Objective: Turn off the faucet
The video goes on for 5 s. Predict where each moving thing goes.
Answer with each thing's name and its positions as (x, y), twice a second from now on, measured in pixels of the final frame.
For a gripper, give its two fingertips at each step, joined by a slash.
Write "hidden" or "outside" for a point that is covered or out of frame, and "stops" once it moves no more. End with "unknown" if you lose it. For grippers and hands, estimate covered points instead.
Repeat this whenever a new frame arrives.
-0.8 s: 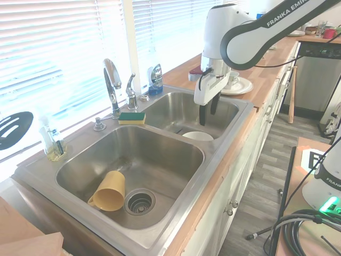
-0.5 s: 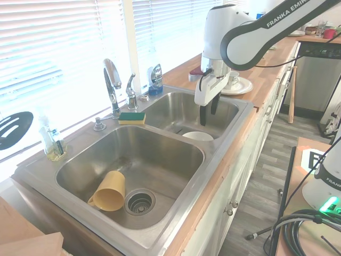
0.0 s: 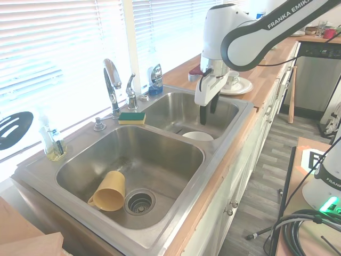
chrome faucet lever handle: (130, 85) (130, 85) (130, 85) (130, 85) (130, 85) (130, 85) (130, 85) (130, 85) (132, 85) (135, 87) (136, 89)
white robot gripper with black fingers: (203, 124)/(213, 113) (204, 121)/(210, 115) (201, 115)/(204, 113) (178, 96)/(180, 95) (155, 79)/(157, 78) (141, 74)/(142, 73) (133, 73)/(135, 72) (129, 75)/(131, 74) (129, 81)/(131, 80) (131, 85)/(133, 84) (136, 86)/(137, 85)

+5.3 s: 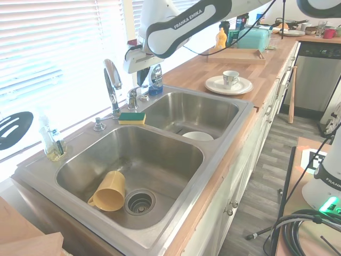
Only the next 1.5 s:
white robot gripper with black fingers: (139, 86)/(141, 85) (161, 102)/(163, 101) (186, 113)/(188, 112) (213, 121)/(218, 115)

